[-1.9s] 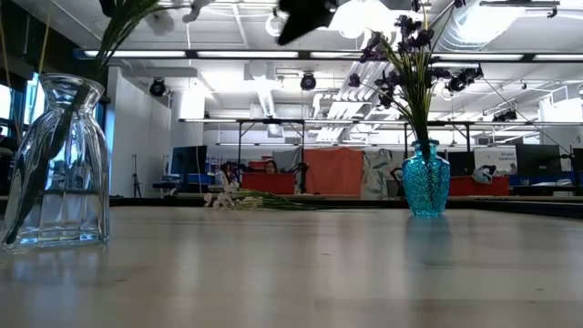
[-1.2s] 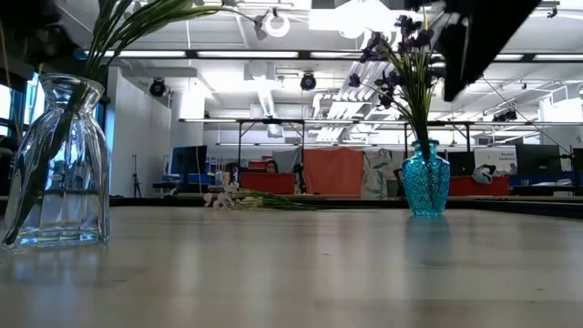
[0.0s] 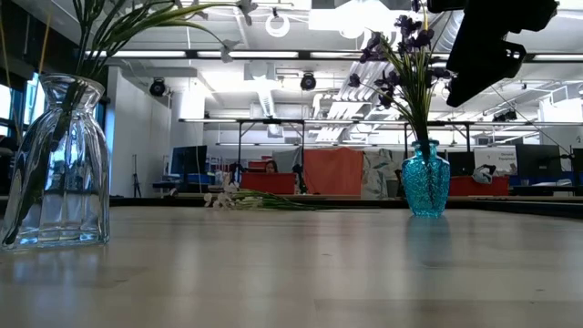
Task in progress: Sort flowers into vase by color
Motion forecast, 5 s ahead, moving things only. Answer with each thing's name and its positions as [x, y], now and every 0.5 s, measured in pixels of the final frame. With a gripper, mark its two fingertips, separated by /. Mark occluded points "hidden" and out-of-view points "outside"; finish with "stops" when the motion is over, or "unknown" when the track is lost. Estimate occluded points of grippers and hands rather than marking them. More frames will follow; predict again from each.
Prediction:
clear glass vase: [57, 163] [57, 163] [57, 163] [57, 163] [60, 163] [68, 164] [76, 164] [93, 165] stops
white flower bunch: [98, 67] [98, 66] [102, 66] [102, 66] [104, 66] [109, 66] [115, 66] [126, 66] stops
robot's right gripper: [451, 72]/[452, 104] [439, 72]/[443, 102] [427, 67]/[433, 98] [412, 58]/[421, 93] [396, 33]/[404, 76] [397, 35]/[403, 76] [397, 35]/[403, 76] [397, 35]/[403, 76] [392, 38]/[399, 75] stops

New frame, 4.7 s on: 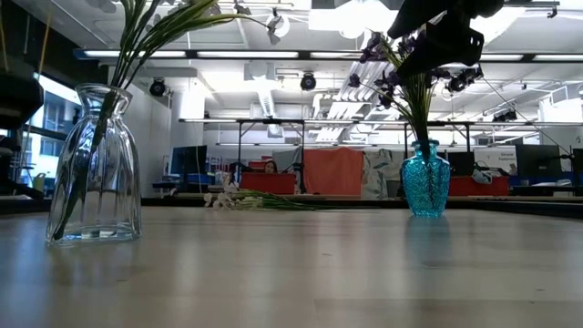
robot's right gripper: [390, 38]/[398, 75] [390, 38]/[398, 75] [388, 36]/[397, 74] outside outside outside outside outside outside outside outside

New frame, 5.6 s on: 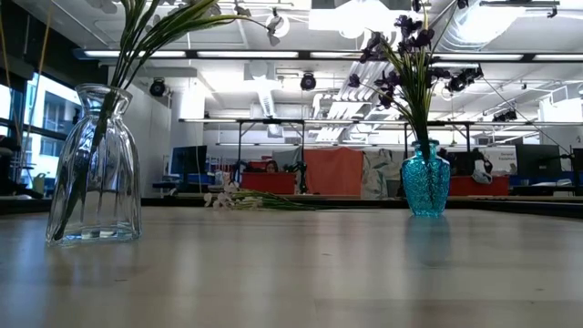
clear glass vase: [96, 165] [96, 165] [96, 165] [96, 165] [96, 165] [96, 165] [99, 165] [111, 168] stops
white flower bunch: [128, 66] [128, 66] [128, 66] [127, 66] [127, 67] [127, 67] [128, 70] [133, 71] [135, 71] stops
white flower bunch: hidden hidden hidden hidden hidden [109, 11] [123, 20] [121, 35] [100, 64] stops
robot's left gripper: outside outside [15, 52]/[15, 52] [1, 68]/[1, 68] [13, 70]/[13, 70] [16, 77]/[16, 77] [15, 77]/[15, 77] [16, 77]/[16, 77] [17, 78]/[17, 78] [17, 79]/[17, 79] [54, 113]/[54, 113]
robot's right gripper: outside outside outside outside outside outside [109, 11]/[110, 13] [107, 27]/[114, 37] [132, 8]/[151, 40] [280, 24]/[275, 54] [358, 44]/[350, 60]

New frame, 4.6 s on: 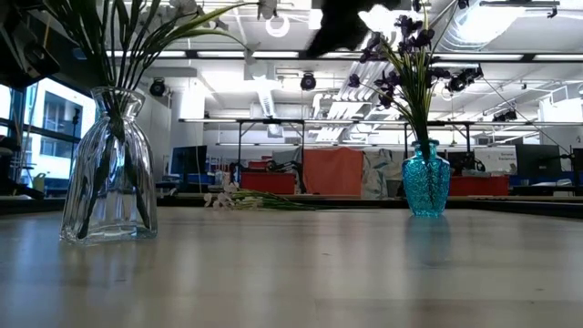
robot's left gripper: [19, 79]/[19, 79] [64, 110]/[64, 110] [101, 102]/[101, 102] [152, 62]/[152, 62] [220, 53]/[220, 53] [230, 56]/[230, 56] [230, 63]/[230, 63] [227, 66]/[227, 66] [229, 58]/[229, 58] [230, 52]/[230, 52] [231, 52]/[231, 52]
robot's right gripper: [318, 29]/[308, 56] [356, 49]/[350, 60] [298, 50]/[299, 51] [271, 6]/[271, 6] [339, 30]/[339, 30] [369, 107]/[369, 107] [347, 154]/[347, 154] [330, 174]/[330, 174] [324, 184]/[332, 191] [327, 204]/[335, 207] [330, 205]/[338, 208]

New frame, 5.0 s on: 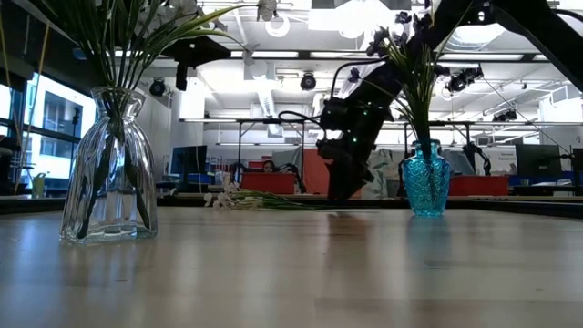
pinkish white flower bunch: [264, 200] [264, 200] [269, 189] [279, 154] [291, 77] [291, 25] hidden hidden hidden hidden hidden
robot's left gripper: [231, 52]/[231, 52] [231, 52]/[231, 52] [231, 52]/[231, 52] [219, 23]/[219, 23] [216, 25]/[216, 25] outside outside outside outside outside outside
robot's right gripper: [330, 205]/[338, 208] [335, 214]/[343, 217] [340, 217]/[341, 217] [326, 166]/[326, 166] [331, 100]/[331, 100] [295, 17]/[295, 17] outside outside outside outside outside

